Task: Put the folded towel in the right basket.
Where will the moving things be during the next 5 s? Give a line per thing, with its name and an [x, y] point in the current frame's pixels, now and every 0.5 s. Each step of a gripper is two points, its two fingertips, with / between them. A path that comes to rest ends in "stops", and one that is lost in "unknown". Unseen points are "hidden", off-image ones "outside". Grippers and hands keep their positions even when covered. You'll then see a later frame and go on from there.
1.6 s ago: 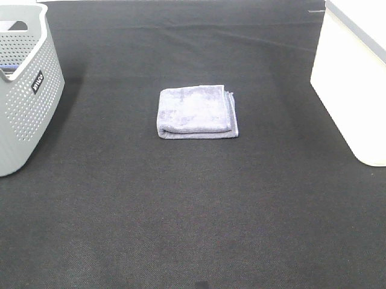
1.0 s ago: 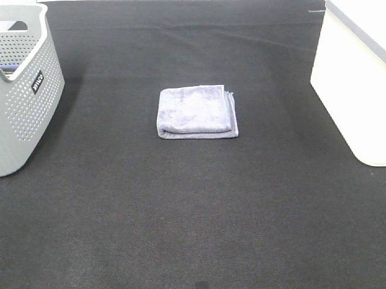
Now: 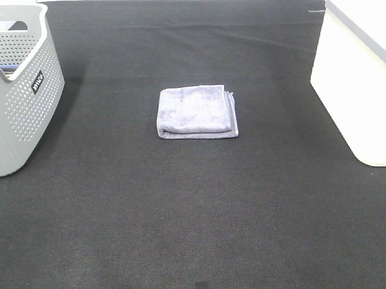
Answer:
black robot gripper: outside outside outside outside outside outside outside outside outside [256, 60]/[282, 66] [229, 88]/[252, 95]

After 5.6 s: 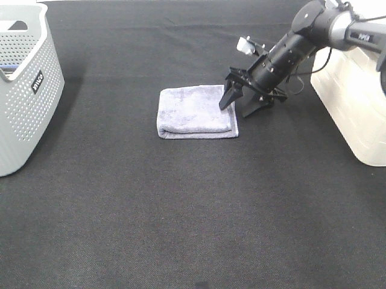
folded lavender towel: [197, 113] [197, 113] [208, 99] [248, 50] [296, 10] [376, 10] [384, 36] hidden hidden hidden hidden
black robot gripper: [221, 110]/[244, 116] [216, 111]/[235, 117] [221, 99]/[228, 97] [238, 40]/[244, 39] outside outside outside outside outside outside outside

